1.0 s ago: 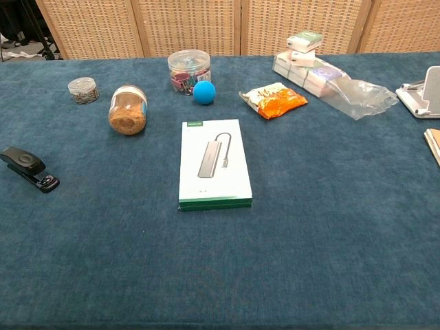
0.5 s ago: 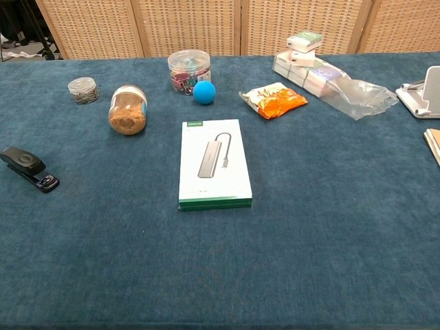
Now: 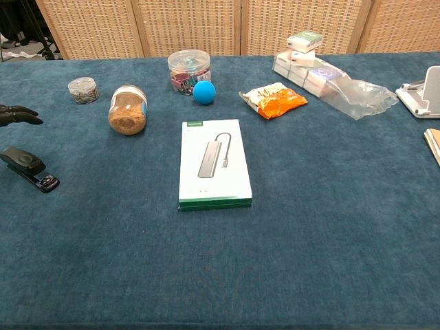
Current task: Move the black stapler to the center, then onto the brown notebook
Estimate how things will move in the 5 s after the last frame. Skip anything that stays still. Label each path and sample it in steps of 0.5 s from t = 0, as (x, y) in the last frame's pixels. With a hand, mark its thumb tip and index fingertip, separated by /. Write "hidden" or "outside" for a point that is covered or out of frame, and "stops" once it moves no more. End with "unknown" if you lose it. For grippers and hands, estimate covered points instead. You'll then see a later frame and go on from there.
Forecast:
black stapler: (29, 169) (29, 169) (50, 150) (150, 140) (269, 165) (280, 185) (285, 194) stops
left robot hand: (0, 158)/(43, 122) (28, 176)/(47, 160) (55, 158)/(60, 150) (152, 151)/(160, 142) (266, 171)/(291, 149) (277, 180)/(339, 129) (276, 171)/(354, 102) outside outside outside outside
right robot hand: outside outside outside outside outside outside outside (439, 134)/(398, 87) (417, 185)/(335, 143) (346, 196)/(270, 186) (324, 195)/(268, 194)

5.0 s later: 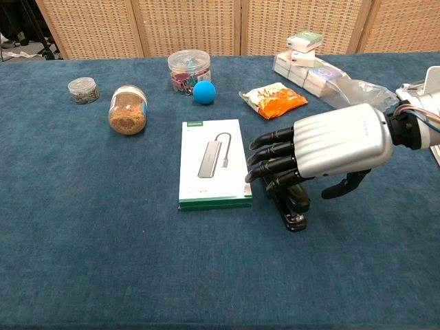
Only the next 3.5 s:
black stapler: (285, 194) (303, 192) (373, 110) hidden hidden hidden hidden hidden
right robot hand: (322, 195)/(268, 195) (311, 194)/(289, 197) (382, 115)/(358, 112) outside outside outside outside outside

